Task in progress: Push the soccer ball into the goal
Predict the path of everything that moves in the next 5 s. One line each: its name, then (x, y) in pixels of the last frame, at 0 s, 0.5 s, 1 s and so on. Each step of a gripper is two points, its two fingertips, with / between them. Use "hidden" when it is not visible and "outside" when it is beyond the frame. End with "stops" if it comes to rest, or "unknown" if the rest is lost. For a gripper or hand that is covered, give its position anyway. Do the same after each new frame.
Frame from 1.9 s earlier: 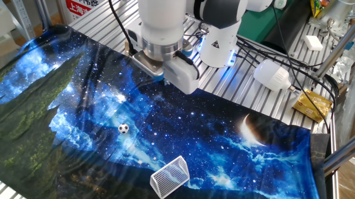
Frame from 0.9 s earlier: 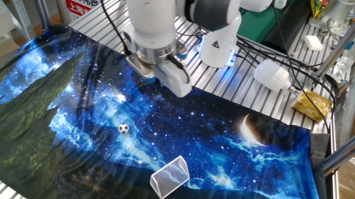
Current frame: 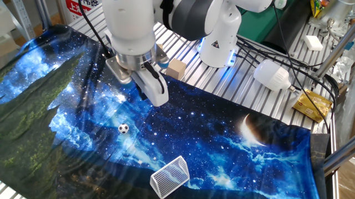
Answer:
gripper: (144, 97)/(144, 97) (143, 98)/(143, 98) (144, 99)/(144, 99) (143, 100)/(143, 100) (133, 105)/(133, 105) (129, 108)/(129, 108) (117, 111)/(117, 111) (108, 115)/(108, 115) stops

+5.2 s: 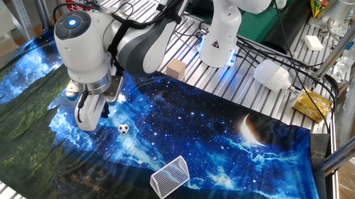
small black and white soccer ball: (123, 129) (123, 129) (123, 129) (123, 129) (123, 129) (123, 129) (123, 129) (123, 129) (124, 129) (128, 130) (133, 134)
gripper: (106, 116)/(106, 116) (108, 116)/(108, 116) (110, 118)/(110, 118) (112, 120)/(112, 120) (115, 123)/(115, 123) (117, 124)/(117, 124) (117, 125)/(117, 125) (118, 127)/(118, 127) (119, 127)/(119, 127) (123, 128)/(123, 128) (126, 132)/(126, 132)

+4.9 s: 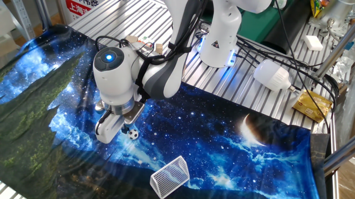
small black and white soccer ball: (133, 134) (133, 135) (133, 135) (132, 135) (132, 134) (134, 136) (139, 138) (145, 142) (153, 145) (156, 148) (156, 148)
gripper: (126, 131)/(126, 131) (127, 133)/(127, 133) (127, 133)/(127, 133) (126, 133)/(126, 133) (125, 133)/(125, 133) (127, 133)/(127, 133) (134, 135)/(134, 135) (138, 137)/(138, 137) (148, 140)/(148, 140) (152, 142)/(152, 142) (153, 142)/(153, 142)

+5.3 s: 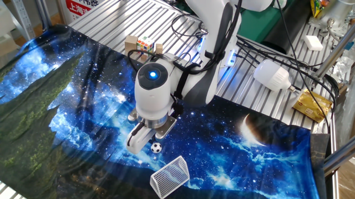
small black and white soccer ball: (156, 148) (156, 148) (157, 148) (157, 149) (157, 151) (155, 154) (154, 155) (154, 155) (154, 156) (154, 160) (155, 165)
gripper: (152, 142)/(152, 142) (152, 142)/(152, 142) (152, 142)/(152, 142) (156, 142)/(156, 142) (157, 144)/(157, 144) (160, 147)/(160, 147) (158, 147)/(158, 147) (156, 147)/(156, 147) (151, 149)/(151, 149) (150, 152)/(150, 152) (149, 154)/(149, 154)

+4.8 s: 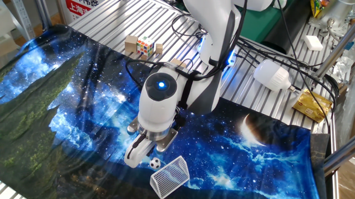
small black and white soccer ball: (155, 163) (157, 166) (162, 170) (167, 176) (170, 181) stops
gripper: (149, 154)/(149, 154) (150, 157)/(150, 157) (154, 162)/(154, 162) (160, 169)/(160, 169) (162, 172)/(162, 172) (161, 169)/(161, 169) (162, 163)/(162, 163) (163, 158)/(163, 158) (164, 154)/(164, 154) (166, 149)/(166, 149) (167, 146)/(167, 146)

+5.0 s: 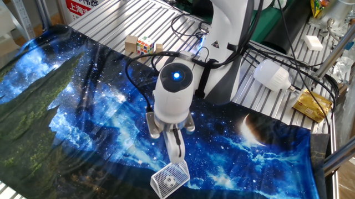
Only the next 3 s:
gripper: (167, 145)/(167, 145) (167, 141)/(167, 141) (168, 137)/(168, 137) (168, 134)/(168, 134) (168, 128)/(168, 128) (169, 124)/(169, 124) (173, 122)/(173, 122)

